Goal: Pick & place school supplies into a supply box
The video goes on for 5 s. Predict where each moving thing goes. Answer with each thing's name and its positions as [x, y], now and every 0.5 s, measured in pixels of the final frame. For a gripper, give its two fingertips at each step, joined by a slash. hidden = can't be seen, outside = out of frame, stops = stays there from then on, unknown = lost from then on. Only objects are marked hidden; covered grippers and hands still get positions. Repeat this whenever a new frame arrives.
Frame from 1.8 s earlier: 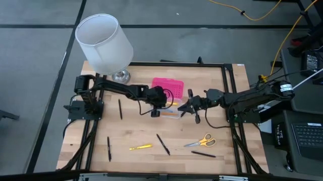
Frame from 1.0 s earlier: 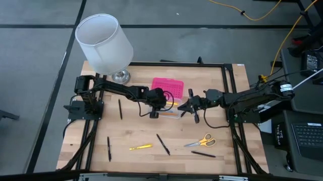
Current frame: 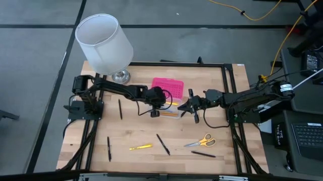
robot's left gripper: [163, 104]/[163, 105] [158, 98]/[158, 98] [147, 98]/[147, 98] [144, 97]/[144, 97] stops
robot's right gripper: [178, 109]/[178, 108] [178, 109]/[178, 108] [178, 109]/[178, 109] [178, 109]/[178, 108] [178, 109]/[178, 108] [178, 109]/[178, 108] [178, 111]/[178, 110] [185, 118]/[185, 117] [190, 119]/[190, 118] [194, 112]/[194, 111] [192, 107]/[192, 106]

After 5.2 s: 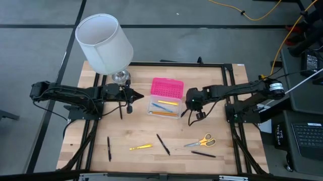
black pen: [187, 109] [187, 109] [187, 109] [187, 109] [188, 108] [188, 108] [189, 108] [189, 108] [187, 108] [185, 108] [178, 106]
robot's right gripper: [190, 108]/[190, 106] [190, 110]/[188, 105] [189, 111]/[187, 107] [190, 111]/[189, 109] [192, 111]/[191, 110] [197, 115]/[197, 114] [191, 110]/[191, 109] [187, 109]/[187, 108] [184, 109]/[184, 108] [182, 109]/[182, 108] [175, 107]/[175, 106]

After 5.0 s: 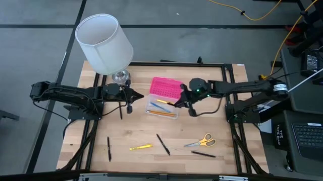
black pen: [178, 106] [167, 104] [164, 103] [164, 103] [164, 103] [163, 104] stops
robot's left gripper: [144, 96]/[144, 96] [144, 96]/[144, 96] [144, 96]/[144, 96] [144, 96]/[144, 96] [144, 96]/[144, 96] [144, 96]/[144, 97] [144, 97]/[144, 97] [144, 96]/[144, 97] [139, 95]/[139, 95] [123, 100]/[123, 100] [118, 103]/[118, 103]
robot's right gripper: [175, 107]/[175, 106] [167, 105]/[167, 104] [165, 103]/[165, 102] [165, 102]/[166, 101] [166, 104]/[166, 103] [165, 104]/[165, 103] [165, 103]/[166, 102] [165, 97]/[165, 96] [169, 95]/[169, 95] [171, 97]/[171, 96] [171, 96]/[171, 96]

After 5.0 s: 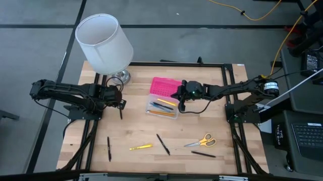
black pen: [120, 109] [120, 109] [120, 109] [120, 109] [121, 110] [122, 109] [129, 103] [138, 100] [146, 101] [155, 104] [159, 109]
robot's left gripper: [118, 103]/[118, 103] [115, 103]/[117, 103] [117, 105]/[121, 105] [117, 107]/[121, 108] [119, 110]/[122, 111] [121, 109]/[122, 109] [127, 101]/[127, 101] [142, 98]/[142, 98] [149, 100]/[149, 101] [157, 103]/[157, 103] [160, 107]/[160, 108]

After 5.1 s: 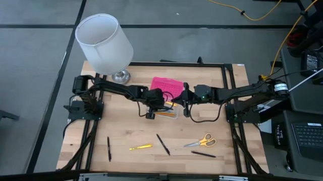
robot's left gripper: [161, 108]/[160, 108] [161, 107]/[161, 109] [161, 104]/[160, 108] [155, 106]/[155, 107] [147, 111]/[147, 111] stops
robot's right gripper: [171, 101]/[171, 100] [172, 102]/[172, 101] [172, 102]/[172, 101] [173, 107]/[173, 106] [177, 114]/[177, 113] [190, 126]/[190, 125] [205, 139]/[205, 139] [213, 139]/[213, 138] [211, 140]/[210, 136] stops

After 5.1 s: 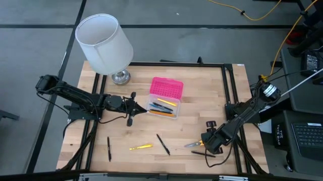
yellow-handled scissors: [202, 142] [202, 142] [200, 142] [200, 141] [194, 137] [184, 125] [175, 114] [170, 105] [167, 102] stops
robot's left gripper: [147, 111]/[147, 111] [147, 111]/[147, 111] [147, 111]/[147, 111] [147, 111]/[147, 111] [147, 111]/[147, 111] [147, 111]/[147, 111] [147, 111]/[147, 111] [140, 106]/[140, 106] stops
robot's right gripper: [210, 142]/[208, 136] [208, 144]/[207, 138] [207, 142]/[207, 139] [206, 142]/[206, 140] [199, 140]/[199, 137] [187, 131]/[187, 128] [178, 118]/[179, 115] [174, 108]/[174, 106] [171, 103]/[172, 100] [171, 106]/[172, 104] [169, 106]/[171, 104]

